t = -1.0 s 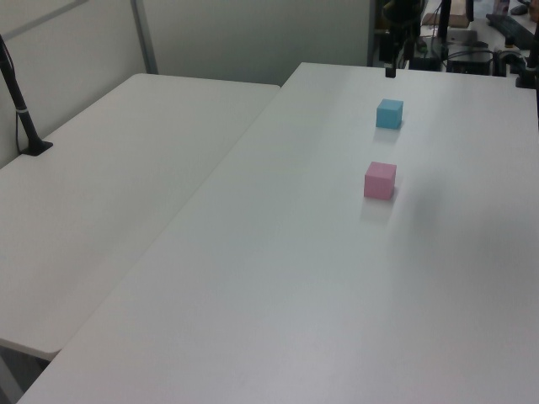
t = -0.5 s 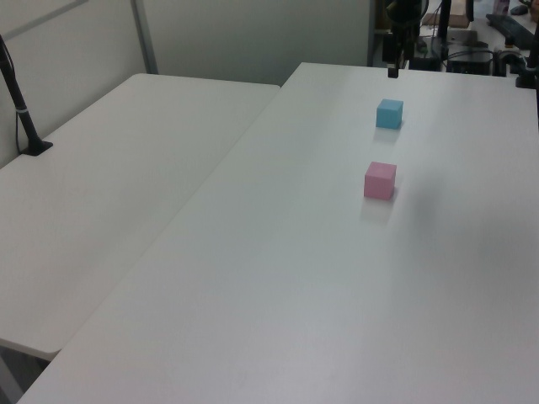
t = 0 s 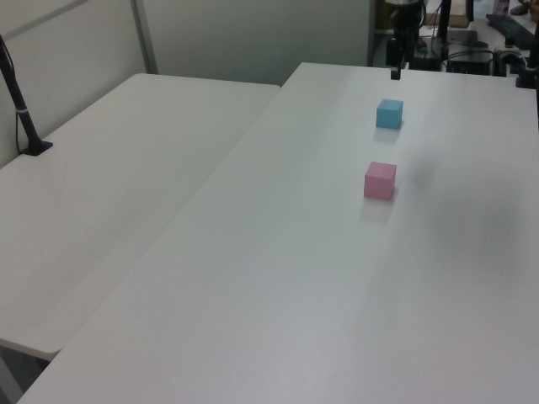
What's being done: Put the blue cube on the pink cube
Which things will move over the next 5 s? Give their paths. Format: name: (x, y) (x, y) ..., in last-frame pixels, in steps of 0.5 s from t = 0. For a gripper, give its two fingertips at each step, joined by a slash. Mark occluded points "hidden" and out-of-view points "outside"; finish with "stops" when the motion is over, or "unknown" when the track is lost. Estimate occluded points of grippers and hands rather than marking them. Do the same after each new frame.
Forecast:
blue cube: (389, 114) (389, 114) (385, 113) (379, 112) (381, 113) (381, 113) (379, 109) (369, 99) (348, 132) (369, 142) (387, 148)
gripper: (409, 63)/(396, 79) (413, 72)/(403, 90) (407, 94)/(397, 111) (398, 96)/(386, 112) (399, 92)/(388, 107) (396, 104)/(385, 120) (385, 110)/(377, 122) (373, 97)/(367, 107) (351, 135)/(345, 145) (375, 142)/(372, 153) (392, 147)/(388, 160)

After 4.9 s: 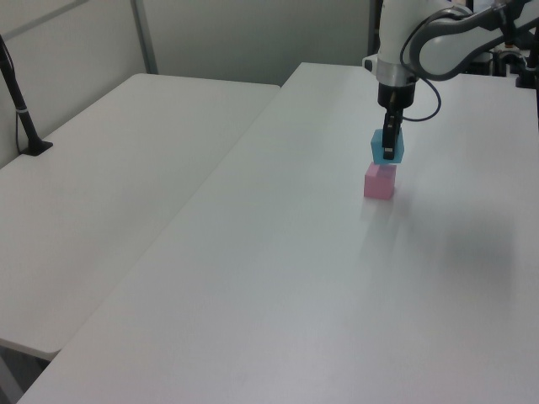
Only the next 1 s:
blue cube: (387, 146) (383, 154) (382, 157)
gripper: (392, 146)/(389, 159) (388, 153)/(384, 167) (392, 148)/(384, 169)

